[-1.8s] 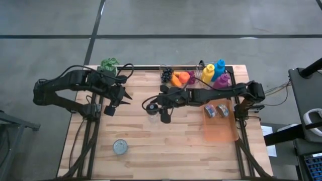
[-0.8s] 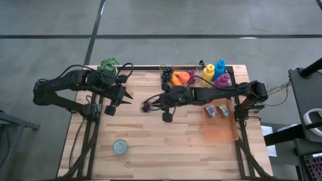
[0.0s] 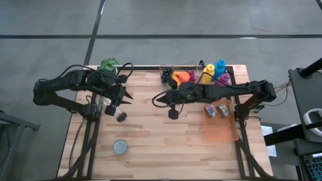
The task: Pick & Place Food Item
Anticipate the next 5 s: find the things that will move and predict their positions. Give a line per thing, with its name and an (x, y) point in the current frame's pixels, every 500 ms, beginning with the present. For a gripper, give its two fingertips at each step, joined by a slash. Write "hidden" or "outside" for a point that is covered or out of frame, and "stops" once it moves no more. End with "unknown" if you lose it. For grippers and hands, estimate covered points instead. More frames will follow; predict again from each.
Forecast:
clear bottle with black cap: (112, 109) (123, 102) (138, 101) (153, 101) (158, 102) (159, 102) (164, 104) (171, 106) (180, 102) (184, 98) (187, 98)
robot's left gripper: (133, 99)/(131, 103) (132, 98)/(131, 102) (131, 95)/(132, 98) (138, 100)/(139, 103) (142, 101)/(143, 104) stops
robot's right gripper: (157, 101)/(157, 101) (161, 99)/(161, 99) (164, 103)/(164, 103) (167, 106)/(167, 106) (170, 108)/(170, 108) (172, 111)/(172, 111) (172, 112)/(172, 110) (172, 109)/(172, 103) (171, 109)/(174, 100) (173, 104)/(177, 94) (173, 110)/(173, 100)

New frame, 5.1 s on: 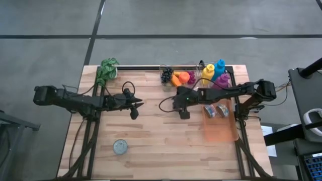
robot's right gripper: (173, 110)/(172, 100) (179, 119)/(175, 112) (176, 117)/(173, 110) (176, 115)/(173, 108) (177, 115)/(174, 107) (171, 113)/(169, 106) (172, 113)/(170, 106) (173, 111)/(171, 104) (173, 111)/(171, 104) (173, 111)/(172, 104) (176, 113)/(173, 106)

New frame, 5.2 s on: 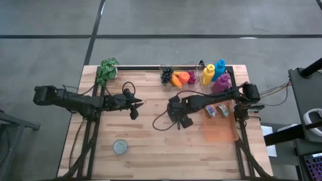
clear bottle with black cap: (190, 99) (190, 99) (190, 99) (190, 98) (191, 98) (191, 98) (191, 98) (190, 98) (188, 97) (188, 95) (190, 92)
robot's right gripper: (177, 117)/(174, 110) (177, 120)/(174, 113) (178, 118)/(174, 111) (178, 116)/(174, 110) (178, 114)/(175, 109) (178, 113)/(176, 110) (177, 113)/(176, 111) (175, 112)/(174, 111) (171, 110)/(171, 108) (172, 104)/(172, 101) (182, 92)/(183, 89)

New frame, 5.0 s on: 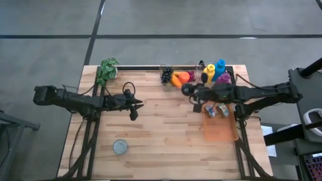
clear bottle with black cap: (190, 92) (204, 80) (211, 77) (214, 81) (213, 84) (214, 85) (219, 87) (223, 88) stops
robot's left gripper: (143, 102)/(144, 105) (143, 102)/(144, 105) (143, 102)/(144, 105) (143, 102)/(144, 105) (143, 102)/(144, 105) (143, 102)/(144, 105) (143, 102)/(144, 105) (143, 102)/(144, 105) (143, 103)/(144, 106) (145, 119)/(145, 122) (133, 136)/(132, 140)
robot's right gripper: (182, 92)/(183, 89) (199, 74)/(201, 72) (211, 68)/(214, 67) (216, 70)/(218, 69) (213, 74)/(215, 73) (212, 75)/(215, 74) (211, 75)/(216, 73) (211, 75)/(217, 73) (213, 72)/(219, 70) (199, 86)/(200, 85) (192, 103)/(192, 103)

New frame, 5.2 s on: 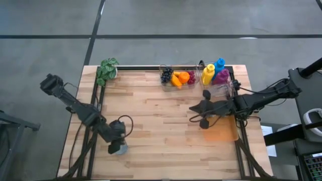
silver tin can: (120, 147) (120, 147) (120, 147) (121, 147) (126, 147) (138, 133) (143, 130) (155, 131) (165, 131) stops
robot's left gripper: (125, 141)/(125, 144) (113, 144)/(113, 148) (111, 144)/(112, 147) (117, 145)/(117, 148) (126, 149)/(125, 152) (138, 134)/(138, 138) (143, 129)/(143, 132) (158, 130)/(157, 134) (171, 131)/(170, 134) (173, 129)/(172, 133) (162, 117)/(162, 121)
robot's right gripper: (190, 109)/(190, 108) (185, 111)/(185, 110) (185, 111)/(185, 110) stops

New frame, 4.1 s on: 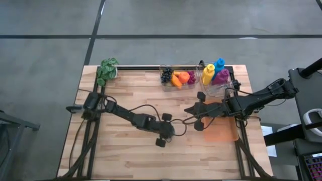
silver tin can: (167, 131) (167, 131) (167, 132) (167, 132) (167, 132) (167, 131) (169, 130) (170, 130) (170, 129) (170, 129) (171, 125)
robot's left gripper: (172, 131)/(171, 134) (172, 127)/(171, 130) (159, 115)/(159, 119) (151, 113)/(151, 117) stops
robot's right gripper: (185, 111)/(185, 111) (185, 111)/(185, 111) (183, 114)/(183, 111) (175, 122)/(177, 117) (170, 126)/(171, 122) (170, 125)/(171, 123) (172, 124)/(172, 124) (172, 124)/(173, 123) (173, 123)/(173, 123) stops

